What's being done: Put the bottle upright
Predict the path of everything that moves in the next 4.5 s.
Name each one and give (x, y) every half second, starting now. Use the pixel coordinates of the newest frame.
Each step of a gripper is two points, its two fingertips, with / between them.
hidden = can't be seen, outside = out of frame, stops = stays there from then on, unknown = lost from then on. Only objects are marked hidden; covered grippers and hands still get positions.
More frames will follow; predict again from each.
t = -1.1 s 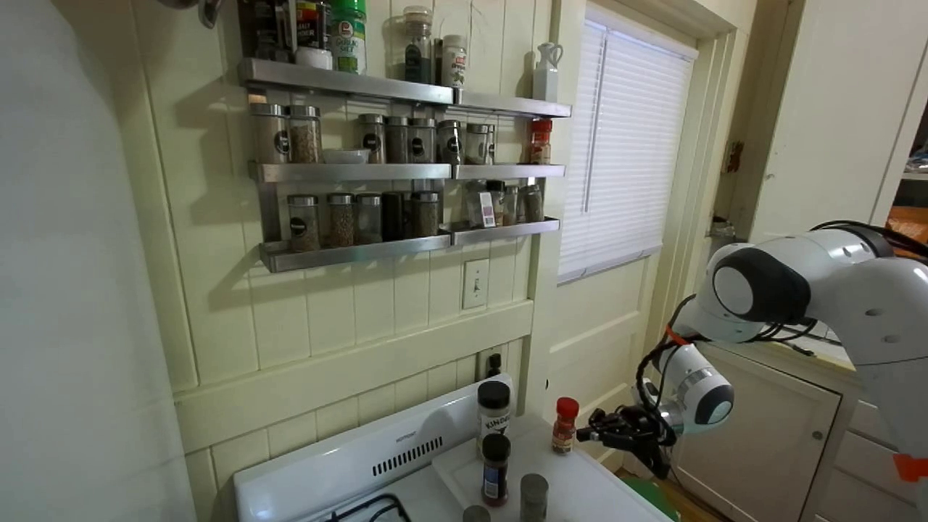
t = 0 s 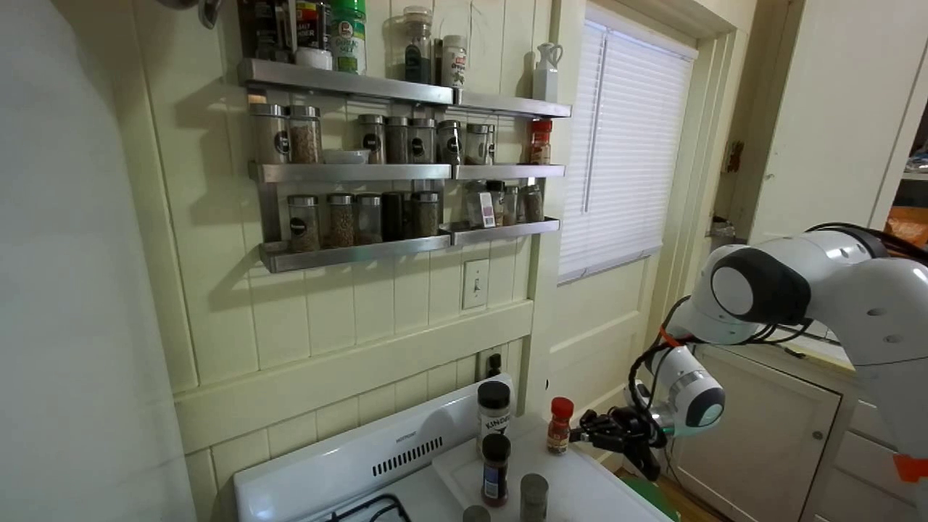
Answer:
red-capped spice bottle: (558, 425) (552, 426) (545, 427) (540, 428) stops
gripper: (568, 438)/(569, 438) (562, 443)/(563, 443) (558, 442)/(558, 443) (552, 445)/(552, 445) (548, 445)/(548, 445) (546, 446)/(547, 446) (552, 447)/(552, 447) (561, 440)/(562, 441) (589, 420)/(608, 437) (599, 380)/(639, 408)

